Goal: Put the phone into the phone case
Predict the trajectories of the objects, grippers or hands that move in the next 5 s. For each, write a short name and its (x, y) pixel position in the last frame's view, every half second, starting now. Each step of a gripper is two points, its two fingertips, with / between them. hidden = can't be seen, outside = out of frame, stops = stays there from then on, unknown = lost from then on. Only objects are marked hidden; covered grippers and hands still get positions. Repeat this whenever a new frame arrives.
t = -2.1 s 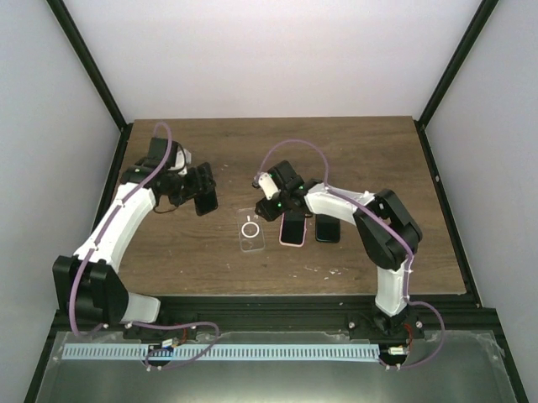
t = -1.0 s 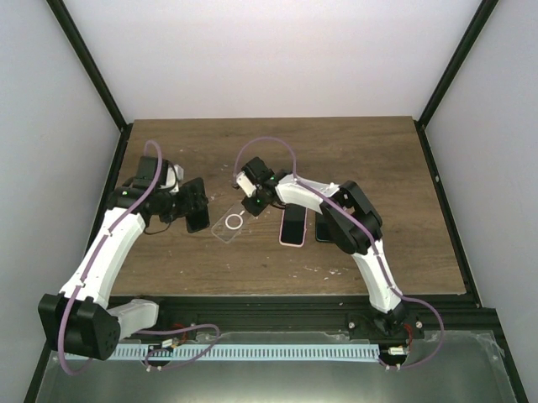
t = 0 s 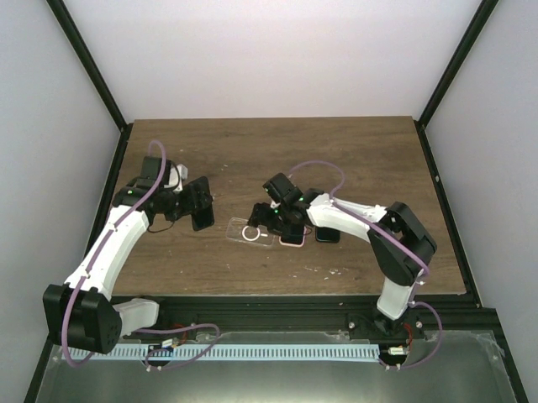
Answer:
black phone: (200, 206) (204, 213) (205, 214) (206, 215) (217, 220) (237, 228) (249, 228) stops
robot's left gripper: (191, 207)/(211, 198) (195, 215)/(213, 206) (195, 215)/(214, 207) (197, 217)/(215, 208) (212, 223)/(230, 216) (231, 230)/(249, 224) (243, 230)/(261, 223) (244, 229)/(262, 222) (239, 229)/(260, 221) (227, 217)/(246, 209) (231, 228)/(246, 221)
robot's right gripper: (248, 223)/(269, 230) (247, 220)/(259, 211) (255, 222)/(259, 220) (264, 228)/(264, 228) (262, 234)/(269, 236) (270, 226)/(283, 228) (257, 238)/(265, 239) (257, 241)/(261, 242) stops

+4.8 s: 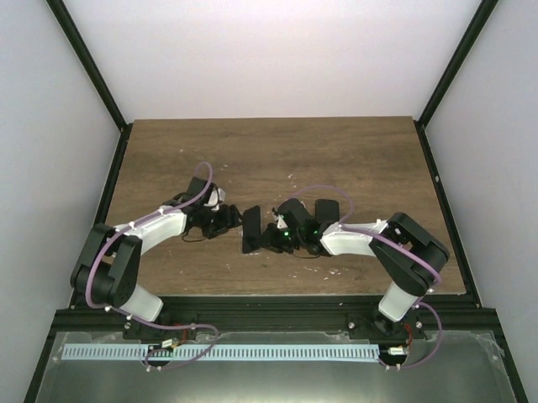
robot's left gripper: (228, 228)/(245, 220) (235, 226)/(249, 220) (237, 225)/(250, 221) (238, 233)/(248, 227) (239, 231)/(249, 225) (238, 233)/(247, 228) (240, 235)/(247, 231) (242, 236)/(245, 234) (239, 234)/(244, 231) (238, 237)/(243, 234) (240, 243)/(242, 241)
robot's right gripper: (257, 242)/(258, 243) (256, 243)/(257, 243) (256, 243)/(257, 243) (256, 242)/(257, 243) (264, 241)/(271, 244) (263, 231)/(267, 232) (263, 234)/(265, 234) (263, 236)/(263, 236) (262, 232)/(270, 234) (257, 234)/(267, 236) (252, 235)/(263, 240)

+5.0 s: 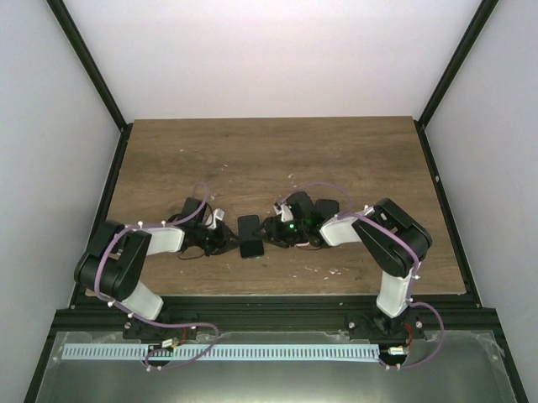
black phone: (250, 237) (247, 240) (244, 240) (246, 242) (246, 244) (245, 240) (244, 237) (243, 234) (245, 221) (248, 213) (248, 214)
clear phone case: (250, 237) (247, 240) (245, 240) (246, 242) (247, 244) (246, 240) (244, 237) (243, 234) (245, 221) (248, 213) (248, 214)
robot's left gripper: (240, 244)/(242, 241) (239, 251)/(243, 247) (237, 251)/(242, 247) (238, 252)/(242, 248) (237, 251)/(242, 247) (231, 243)/(240, 235) (233, 231)/(240, 227) (239, 232)/(240, 230) (238, 235)/(239, 230) stops
robot's right gripper: (252, 235)/(263, 240) (250, 232)/(258, 239) (248, 233)/(255, 239) (246, 245)/(250, 248) (248, 252)/(251, 254) (250, 250)/(252, 250) (250, 246)/(251, 246) (248, 243)/(249, 244) (249, 228)/(249, 229) (251, 220)/(251, 221) (251, 223)/(251, 224)

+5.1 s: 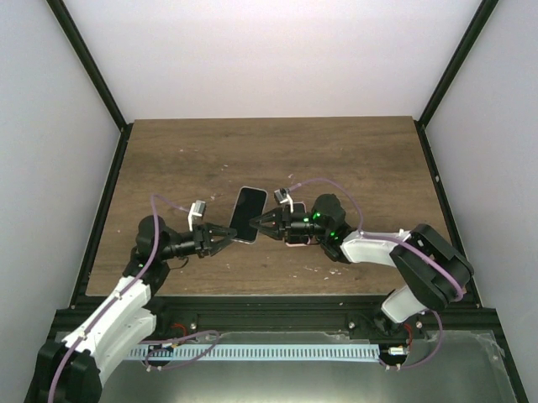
black phone: (248, 215) (250, 214) (251, 212) (247, 217) (246, 219) (247, 218) (249, 221) (251, 224) stops
clear phone case: (248, 215) (250, 214) (251, 212) (247, 217) (246, 219) (247, 218) (249, 221) (251, 224) stops
robot's left gripper: (236, 236)/(236, 232) (235, 234)/(234, 231) (235, 232)/(235, 232) (234, 232)/(235, 230) (238, 229)/(238, 229) (236, 227)/(238, 226) (207, 214)/(225, 212) (196, 219)/(217, 217) (195, 221)/(217, 218) (189, 215)/(212, 209) (182, 197)/(206, 192)
robot's right gripper: (251, 222)/(251, 223) (253, 220)/(253, 222) (253, 221)/(253, 223) (249, 227)/(249, 228) (249, 229)/(251, 231) (251, 227)/(251, 228) (249, 225)/(251, 225) (252, 228)/(255, 229) (258, 226)/(269, 230) (270, 206)/(293, 209) (298, 192)/(324, 195)

